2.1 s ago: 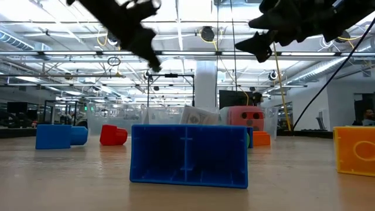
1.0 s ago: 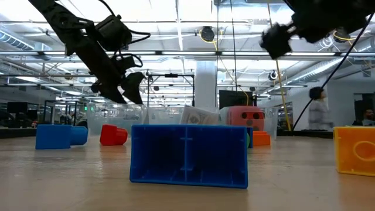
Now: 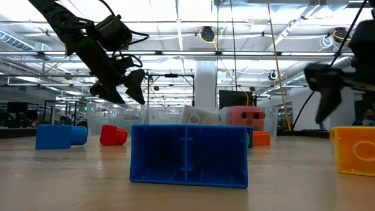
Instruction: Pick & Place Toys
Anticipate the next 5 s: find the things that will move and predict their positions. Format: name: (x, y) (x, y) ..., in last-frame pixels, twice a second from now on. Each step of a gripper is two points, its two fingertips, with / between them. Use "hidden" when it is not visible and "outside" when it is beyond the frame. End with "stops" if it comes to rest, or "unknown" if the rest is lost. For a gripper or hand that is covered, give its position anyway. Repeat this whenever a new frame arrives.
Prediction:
small yellow block: (342, 135) (310, 115) (278, 95) (246, 75) (218, 55) (211, 47) (210, 48) (193, 45) (145, 68) (124, 97) (125, 120)
robot's left gripper: (127, 107)/(144, 104) (128, 107)/(145, 104) (131, 107)/(148, 102) (170, 79)/(179, 56) (198, 63)/(208, 34) (213, 62)/(224, 32) (216, 57)/(220, 45) (197, 43)/(202, 35) (140, 79)/(146, 75) (125, 101)/(132, 97) (123, 100)/(133, 95)
robot's right gripper: (366, 134)/(319, 120) (346, 146)/(310, 139) (324, 142)/(308, 139) (245, 76)/(241, 75) (214, 65)/(213, 61) (210, 50)/(210, 46) (210, 51)/(210, 47) (223, 39)/(226, 38) (239, 31)/(240, 32) (237, 38)/(239, 39) (237, 38)/(239, 40)

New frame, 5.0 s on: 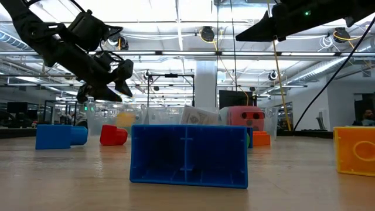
small yellow block: (125, 120) (103, 130) stops
orange studded brick: (256, 138) (256, 138) (256, 138) (256, 139) (261, 140) (267, 141) (273, 141) (277, 142) stops
robot's left gripper: (123, 100)/(133, 95) (135, 83)/(148, 72) (139, 78)/(151, 65) (139, 78)/(151, 63) (139, 78)/(151, 63) (140, 77)/(151, 62) (140, 77)/(151, 62) (140, 77)/(152, 62) (140, 77)/(152, 61) (142, 77)/(153, 60) (143, 74)/(154, 56)
robot's right gripper: (237, 38)/(239, 40) (238, 39)/(239, 42) (258, 98)/(252, 100) (263, 138)/(252, 135) (280, 126)/(265, 129) (248, 130)/(245, 128) (258, 134)/(252, 137) (267, 136)/(255, 133) (272, 147)/(262, 145) (258, 129)/(255, 128) (246, 106)/(244, 105)

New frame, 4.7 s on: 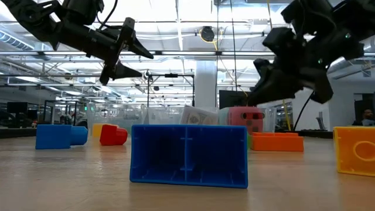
small pale green piece: hidden hidden hidden hidden hidden hidden hidden (228, 93) (221, 65) (220, 57) (220, 58)
robot's left gripper: (143, 75)/(154, 57) (143, 74)/(154, 56) (143, 74)/(153, 57) (143, 75)/(153, 57) (143, 74)/(153, 57) (143, 75)/(153, 58) (143, 75)/(153, 57) (148, 69)/(156, 49) (176, 60)/(181, 33) (219, 70)/(232, 46) (224, 63)/(228, 54)
robot's right gripper: (248, 101)/(247, 101) (247, 128)/(245, 125) (253, 148)/(249, 146) (254, 139)/(252, 139) (241, 127)/(236, 128) (239, 153)/(236, 151) (241, 147)/(238, 146) (231, 96)/(229, 94) (221, 62)/(221, 59) stops

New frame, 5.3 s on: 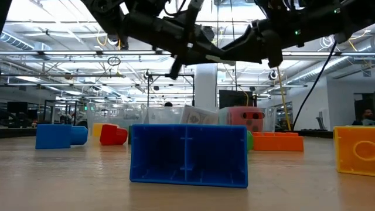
small pale green piece: (219, 59) (155, 66) (114, 103) hidden hidden hidden hidden hidden hidden hidden hidden
orange studded brick: (277, 142) (277, 142) (277, 142) (277, 142) (277, 142) (277, 143) (267, 133) (244, 83) (228, 52) (220, 50) (212, 47)
robot's left gripper: (220, 58)/(222, 55) (152, 67)/(154, 66) (116, 102)/(123, 100) (116, 101)/(135, 92) (130, 94)/(147, 78) (132, 94)/(148, 76) (132, 94)/(149, 77) (170, 76)/(180, 50) (223, 61)/(234, 28) (228, 64)/(238, 43) (223, 57)/(226, 50)
robot's right gripper: (222, 56)/(222, 52) (237, 42)/(238, 42) (236, 46)/(238, 46) (244, 42)/(241, 46) (287, 110)/(271, 110) (285, 148)/(272, 145) (274, 136)/(268, 134) (244, 63)/(242, 62) (238, 63)/(238, 60) (238, 60)/(238, 57) (239, 59)/(240, 56)

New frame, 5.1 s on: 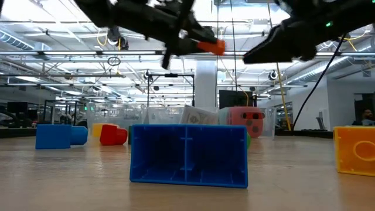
orange studded brick: (211, 46) (138, 56) (128, 79) (124, 122) (123, 131) stops
green two-stud block: hidden hidden hidden hidden hidden hidden (349, 131) (315, 137) (288, 141) stops
robot's left gripper: (212, 50)/(215, 43) (139, 57)/(143, 53) (130, 80)/(135, 78) (126, 93)/(141, 86) (127, 95)/(144, 86) (129, 92)/(146, 82) (129, 92)/(146, 83) (132, 94)/(148, 83) stops
robot's right gripper: (244, 59)/(244, 57) (254, 36)/(253, 38) (253, 36)/(253, 39) (253, 36)/(253, 39) (284, 30)/(269, 46) outside/(363, 121) outside/(342, 145) (334, 145)/(315, 141) (296, 132)/(279, 124) (295, 132)/(269, 127) (303, 112)/(288, 107)

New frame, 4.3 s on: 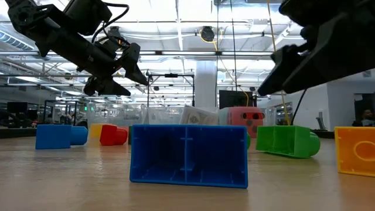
green two-stud block: (288, 141) (288, 140) (289, 140) (289, 139) (288, 138) (289, 136) (279, 120) (259, 92) (240, 65) (232, 53) (219, 41)
robot's left gripper: (132, 94)/(148, 83) (132, 94)/(148, 83) (132, 94)/(148, 84) (132, 94)/(148, 83) (133, 96)/(149, 85) (133, 96)/(149, 85) (137, 95)/(152, 83) (168, 67)/(176, 46) (217, 57)/(227, 42) (219, 56)/(229, 46) (220, 50)/(224, 44)
robot's right gripper: (281, 89)/(261, 94) (308, 132)/(285, 124) (317, 104)/(293, 100) (276, 131)/(260, 120) (283, 100)/(266, 97) (299, 143)/(283, 138) (290, 139)/(284, 137) (233, 59)/(231, 59) stops

